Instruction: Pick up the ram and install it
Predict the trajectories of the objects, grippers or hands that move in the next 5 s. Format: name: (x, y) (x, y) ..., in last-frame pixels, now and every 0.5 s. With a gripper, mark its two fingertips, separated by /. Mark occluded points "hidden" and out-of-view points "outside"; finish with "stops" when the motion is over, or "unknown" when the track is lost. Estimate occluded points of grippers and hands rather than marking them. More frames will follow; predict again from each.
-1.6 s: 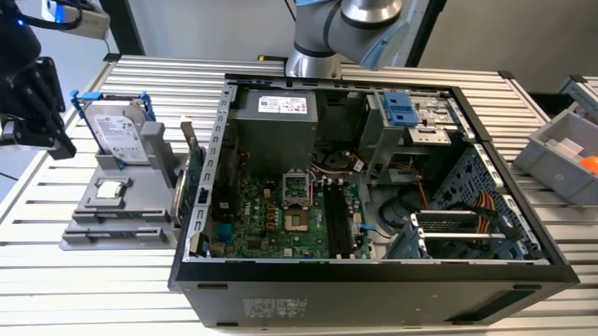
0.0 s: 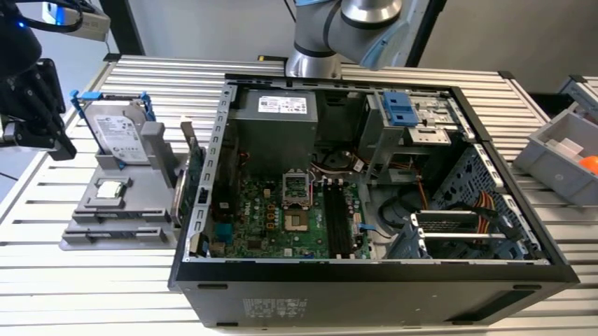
gripper: (65, 155)/(65, 155) (67, 122)/(51, 177) (67, 122)/(51, 177) (68, 122)/(51, 177) (71, 122)/(49, 178) (71, 123)/(50, 179) (72, 125)/(51, 180) (73, 127)/(52, 182) (74, 129)/(53, 184) stops

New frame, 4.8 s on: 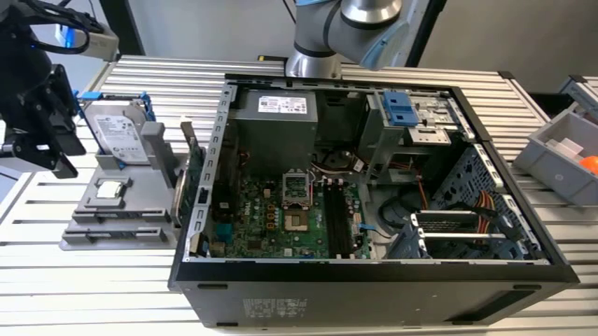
gripper: (76, 132)/(55, 187) (77, 133)/(57, 188) (78, 135)/(58, 190) (79, 137)/(59, 191) (81, 139)/(61, 193) (82, 140)/(62, 194) (82, 142)/(63, 196) (83, 144)/(64, 197) (84, 145)/(65, 199) stops

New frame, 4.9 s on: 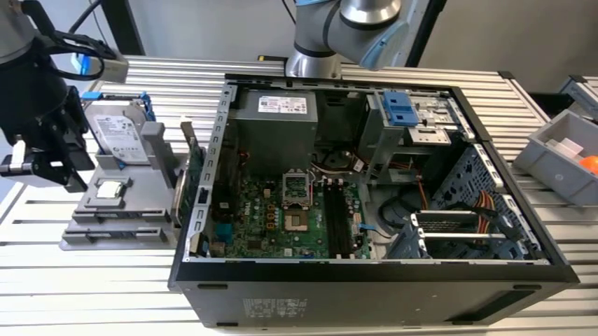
red office chair: hidden hidden (593, 39) (582, 39) (576, 38) (576, 38) (575, 38) (572, 38) (566, 38) (558, 38) (554, 38)
gripper: (86, 148)/(67, 201) (86, 149)/(67, 202) (87, 150)/(68, 204) (88, 152)/(70, 205) (90, 154)/(70, 207) (92, 156)/(71, 209) (93, 158)/(72, 210) (94, 159)/(73, 212) (95, 160)/(75, 213) stops

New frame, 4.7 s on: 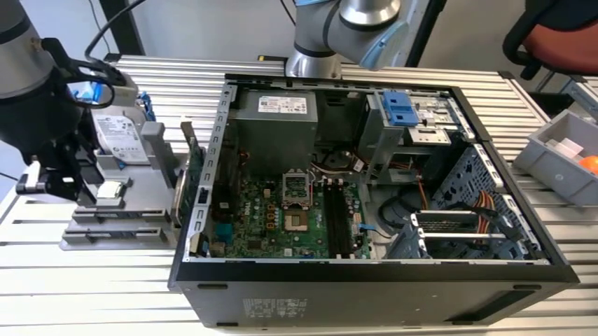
gripper: (96, 162)/(76, 215) (97, 164)/(77, 216) (98, 165)/(78, 217) (99, 166)/(79, 219) (99, 168)/(80, 220) (100, 169)/(81, 221) (101, 170)/(82, 222) (102, 171)/(83, 223) (102, 173)/(84, 224) (104, 176)/(86, 227) (105, 177)/(87, 228)

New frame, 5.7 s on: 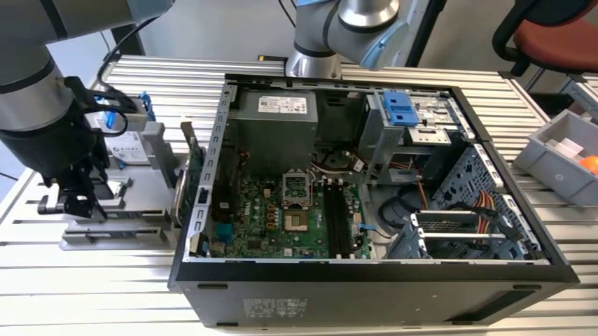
gripper: (106, 179)/(89, 230) (107, 180)/(89, 231) (108, 182)/(90, 233) (108, 183)/(91, 234) (109, 184)/(92, 235) (109, 185)/(93, 235) (110, 186)/(93, 236) (110, 187)/(94, 238) (110, 191)/(93, 242) (111, 193)/(94, 244) (112, 196)/(95, 246)

